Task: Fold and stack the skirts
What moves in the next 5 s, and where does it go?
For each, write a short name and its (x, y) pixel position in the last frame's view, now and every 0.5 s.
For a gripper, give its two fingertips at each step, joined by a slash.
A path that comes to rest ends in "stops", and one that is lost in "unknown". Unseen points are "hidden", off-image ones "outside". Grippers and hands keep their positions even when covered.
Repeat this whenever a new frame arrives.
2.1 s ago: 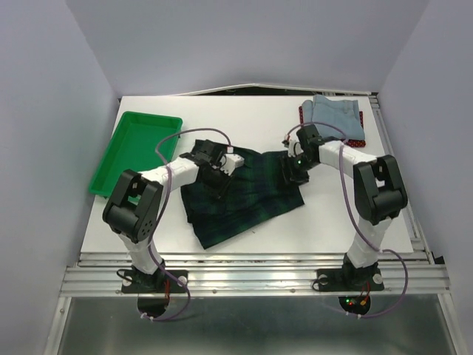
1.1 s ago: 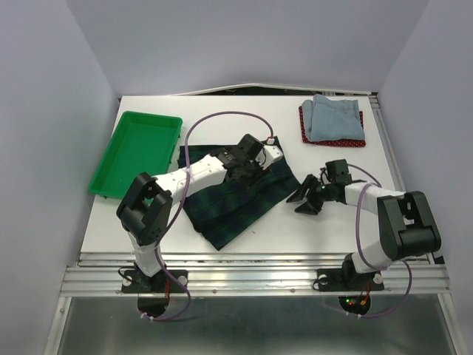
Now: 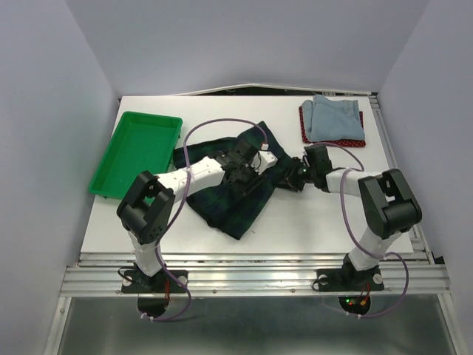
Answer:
dark green plaid skirt: (233, 179) (233, 178) (234, 179) (234, 180) (235, 181) (238, 185) (239, 187) (239, 186) (236, 181) (236, 181) (237, 174)
robot's left gripper: (243, 184)/(250, 193) (245, 176)/(254, 185) (246, 178)/(255, 187) (250, 182)/(250, 182) (254, 177)/(254, 177) (263, 184)/(263, 184) (268, 192)/(268, 192) (257, 174)/(265, 180) (227, 157)/(236, 161) (225, 168)/(234, 171) (232, 133)/(241, 139)
robot's right gripper: (273, 181)/(276, 185) (271, 179)/(273, 181) (270, 190)/(271, 192) (270, 190)/(271, 192) (270, 190)/(271, 192) (269, 190)/(271, 192) (270, 190)/(271, 191) (289, 167)/(293, 169) (270, 140)/(272, 141) (270, 157)/(272, 157) (260, 211)/(264, 210)

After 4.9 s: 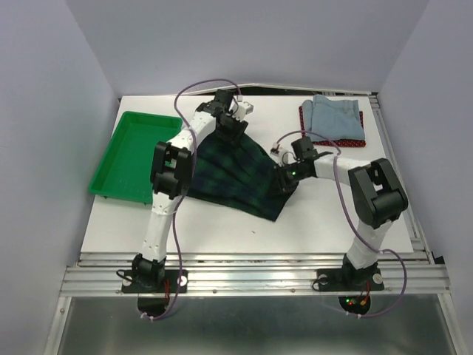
dark green plaid skirt: (236, 174) (237, 175) (238, 177) (248, 171) (251, 171) (250, 170) (249, 169) (248, 169) (245, 171) (249, 178) (253, 205)
robot's left gripper: (230, 140)/(239, 146) (212, 121)/(224, 127) (208, 175)/(215, 177) (230, 155)/(235, 157) (224, 144)/(235, 153) (231, 193)/(235, 214) (243, 210)/(243, 230) (247, 207)/(248, 220) (244, 219)/(244, 219) (253, 228)/(253, 228) (267, 221)/(267, 221)
robot's right gripper: (266, 198)/(269, 197) (263, 158)/(273, 154) (262, 175)/(272, 173) (269, 205)/(278, 207) (276, 176)/(286, 177) (259, 212)/(264, 216) (258, 211)/(263, 215) (258, 211)/(262, 215) (254, 178)/(262, 179) (251, 148)/(260, 146) (245, 176)/(248, 172)

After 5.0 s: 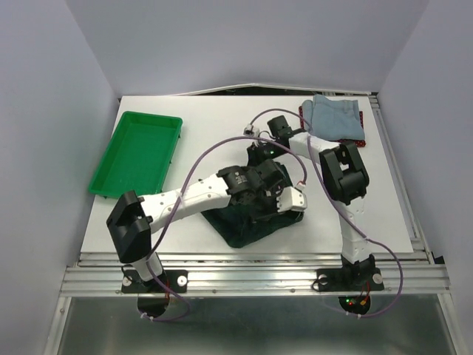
dark green plaid skirt: (253, 207) (250, 206) (249, 204) (248, 202) (248, 198) (249, 198) (248, 197) (244, 191) (240, 174) stops
robot's left gripper: (268, 218)/(268, 218) (253, 193)/(253, 193) (250, 187)/(250, 187) (248, 190)/(248, 190) (247, 183)/(249, 188) (227, 153)/(239, 168) (236, 184)/(241, 187) (228, 187)/(231, 187) (210, 155)/(226, 163) (214, 177)/(221, 200) (235, 164)/(242, 187)
robot's right gripper: (245, 177)/(247, 173) (250, 191)/(251, 187) (250, 191)/(251, 188) (252, 185)/(256, 182) (276, 158)/(286, 158) (279, 145)/(285, 144) (256, 179)/(260, 180) (252, 180)/(258, 183) (259, 153)/(273, 155) (274, 188)/(291, 196) (265, 181)/(279, 191)

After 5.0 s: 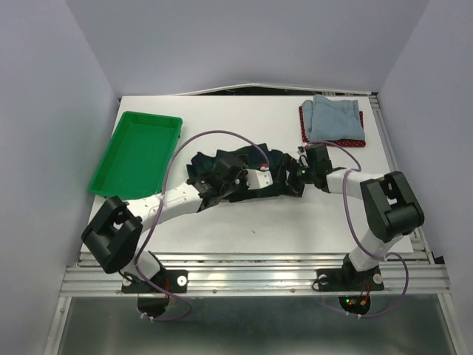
dark green plaid skirt: (239, 173) (233, 170) (234, 169) (234, 169) (234, 169) (234, 170) (234, 170) (235, 169) (238, 166) (246, 161) (258, 148)
robot's left gripper: (235, 164)/(242, 187) (190, 161)/(210, 167) (188, 193)/(208, 187) (199, 207)/(218, 196) (200, 195)/(217, 184) (195, 199)/(212, 186) (194, 196)/(210, 185) (205, 188)/(205, 188) (205, 185)/(206, 185) (216, 177)/(217, 177) (224, 159)/(225, 159)
robot's right gripper: (265, 181)/(279, 191) (265, 175)/(277, 181) (265, 168)/(281, 174) (264, 166)/(278, 171) (264, 167)/(278, 175) (264, 170)/(277, 180) (264, 171)/(276, 180) (262, 165)/(276, 173) (263, 159)/(277, 165) (273, 164)/(273, 164) (284, 152)/(284, 152)

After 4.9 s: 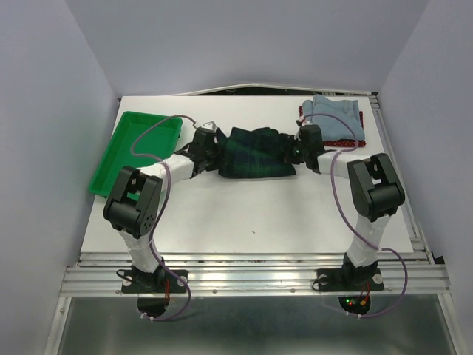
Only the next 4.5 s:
dark green plaid skirt: (255, 153) (265, 133) (274, 118) (281, 107) (319, 93) (342, 95) (334, 111) (331, 113) stops
robot's left gripper: (223, 164)/(223, 164) (230, 138)/(231, 138) (244, 117)/(245, 117) (252, 107)/(252, 107) (281, 85)/(281, 85) (310, 110)/(310, 110) (299, 120)/(304, 123) (277, 92)/(295, 98) (191, 71)/(212, 76) (186, 161)/(205, 170)
robot's right gripper: (282, 156)/(282, 156) (291, 132)/(291, 132) (303, 112)/(303, 112) (307, 102)/(307, 102) (345, 77)/(345, 77) (375, 93)/(375, 93) (361, 111)/(369, 114) (362, 87)/(382, 94) (350, 91)/(370, 91) (312, 185)/(330, 182)

